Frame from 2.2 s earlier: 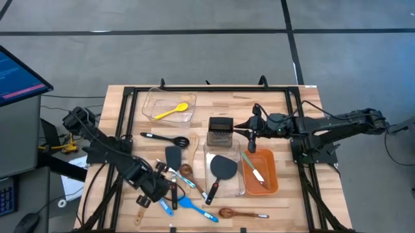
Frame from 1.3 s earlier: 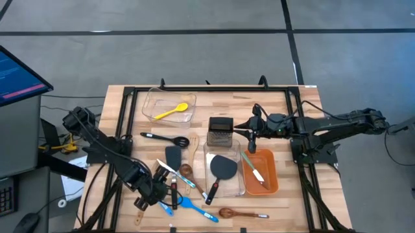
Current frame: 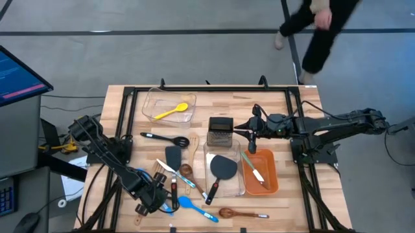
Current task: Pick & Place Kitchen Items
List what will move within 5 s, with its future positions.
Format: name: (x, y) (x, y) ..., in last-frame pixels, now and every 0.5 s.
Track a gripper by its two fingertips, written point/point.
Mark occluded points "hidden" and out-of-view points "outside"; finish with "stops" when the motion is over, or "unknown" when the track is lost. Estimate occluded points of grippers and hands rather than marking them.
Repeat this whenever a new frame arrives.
blue plastic spoon: (155, 192) (155, 193) (156, 194) (156, 188) (160, 172) (164, 155) (169, 146) (175, 141) (178, 138) (177, 130) (176, 108)
robot's left gripper: (160, 194)/(156, 202) (159, 198)/(157, 201) (156, 203)/(156, 204) (163, 197)/(162, 198) (172, 178)/(171, 179) (177, 154)/(177, 156) (182, 139)/(183, 141) (188, 136)/(188, 137) (190, 136)/(191, 137) (190, 128)/(190, 130) (185, 97)/(186, 98)

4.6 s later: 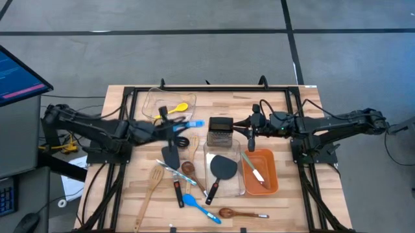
blue plastic spoon: (177, 127) (175, 103) (176, 99) (177, 99) (181, 97) (185, 95) (178, 102) (172, 107) stops
robot's left gripper: (189, 123)/(190, 124) (184, 94)/(185, 95) (186, 94)/(186, 95) (187, 94)/(187, 96) (189, 94)/(189, 95) (190, 92)/(191, 93) (184, 97)/(184, 98) (178, 106)/(179, 107) (176, 104)/(178, 108) (178, 96)/(181, 101) (177, 90)/(179, 96)

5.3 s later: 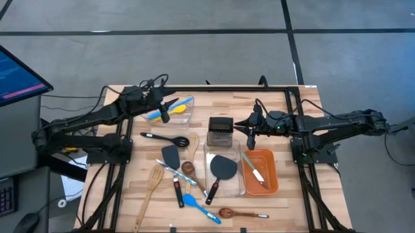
robot's left gripper: (176, 93)/(179, 98) (178, 95)/(180, 100) (178, 95)/(180, 101) (178, 95)/(180, 100) (181, 101)/(182, 106) (182, 103)/(183, 108) (186, 124)/(186, 126) (184, 148)/(184, 148) (180, 157)/(180, 157) (177, 165)/(177, 165) (182, 168)/(182, 168)

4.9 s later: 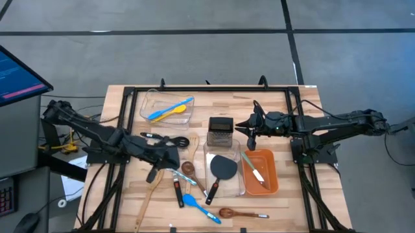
robot's left gripper: (180, 167)/(179, 167) (193, 169)/(193, 169) (195, 168)/(195, 168) (186, 173)/(186, 173) (182, 170)/(182, 172) (182, 169)/(181, 174) (184, 168)/(181, 176) (183, 169)/(181, 177) (178, 170)/(176, 178) (182, 171)/(180, 179) (183, 172)/(182, 179)

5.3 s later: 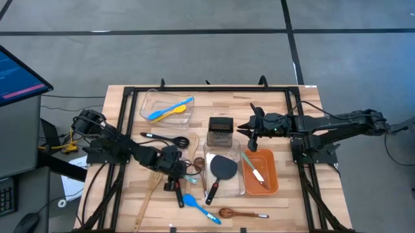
knife with blue patterned handle: (176, 172) (178, 168) (182, 157) (188, 136) (189, 123) (190, 117) (192, 118) (192, 118) (192, 118) (195, 116) (216, 107)
robot's left gripper: (183, 175)/(182, 178) (183, 176)/(183, 176) (188, 160)/(188, 161) (201, 134)/(201, 135) (202, 119)/(202, 119) (201, 113)/(202, 113) (202, 115)/(202, 116) (202, 115)/(202, 116) (202, 116)/(202, 116) (202, 115)/(202, 116) (202, 111)/(202, 118)
robot's right gripper: (237, 130)/(237, 127) (237, 130)/(237, 127) (237, 130)/(237, 127) (233, 126)/(234, 124) (231, 116)/(232, 113) (223, 118)/(225, 108) (200, 117)/(203, 105) (197, 115)/(198, 108) (197, 113)/(198, 111) (199, 113)/(199, 111) (219, 99)/(220, 97)

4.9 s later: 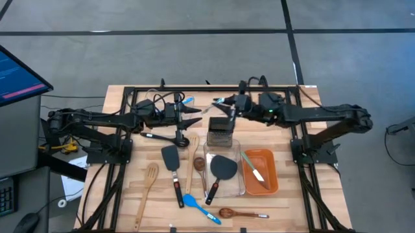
knife with blue patterned handle: (209, 107) (242, 107) (261, 117) (262, 140) (263, 156) (260, 160) (258, 167) stops
robot's left gripper: (202, 111)/(202, 118) (197, 110)/(197, 117) (189, 112)/(189, 117) (188, 114)/(188, 119) stops
robot's right gripper: (213, 102)/(213, 100) (252, 93)/(253, 92) (260, 113)/(261, 112) (258, 131)/(259, 130) (254, 145)/(255, 144) (254, 149)/(255, 148) (253, 155)/(254, 154) (251, 153)/(256, 149) (248, 154)/(251, 151) (241, 140)/(241, 140) (232, 130)/(232, 129)

